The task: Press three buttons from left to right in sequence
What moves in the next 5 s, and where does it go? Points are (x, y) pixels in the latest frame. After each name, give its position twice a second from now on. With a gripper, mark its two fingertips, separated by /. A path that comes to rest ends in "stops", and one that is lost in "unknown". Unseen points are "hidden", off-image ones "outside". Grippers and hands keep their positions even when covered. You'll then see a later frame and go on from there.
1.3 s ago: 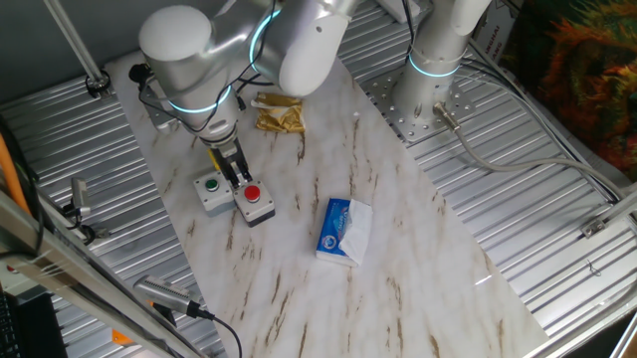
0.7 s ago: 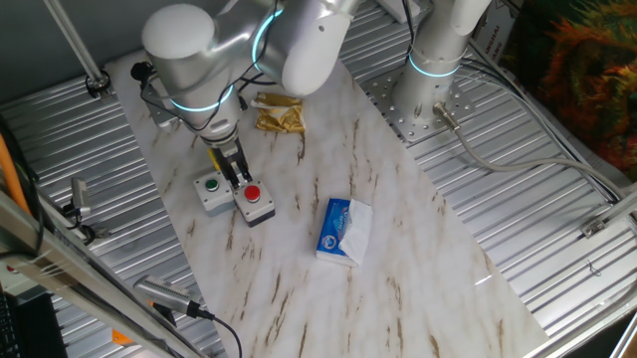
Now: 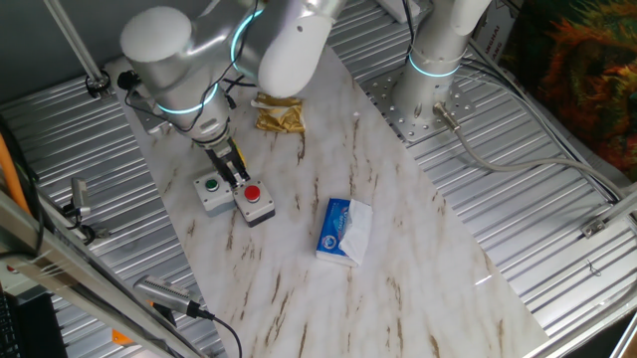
gripper: (241, 185)/(241, 185) (248, 183)/(248, 183) (252, 194)/(252, 194) stops

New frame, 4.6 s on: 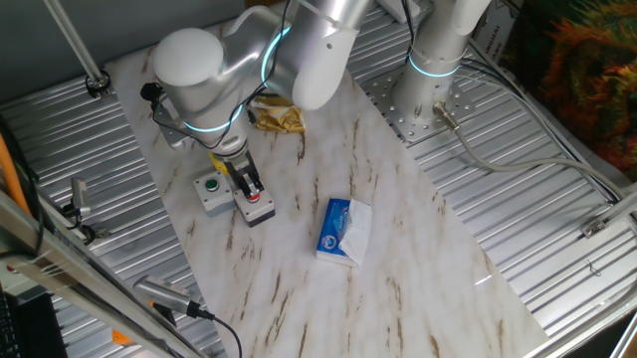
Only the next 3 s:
gripper: (253, 191)/(253, 191) (252, 192)/(252, 192) (254, 189)/(254, 189) (254, 189)/(254, 189) (251, 171)/(251, 171) (243, 147)/(243, 147) (242, 144)/(242, 144)

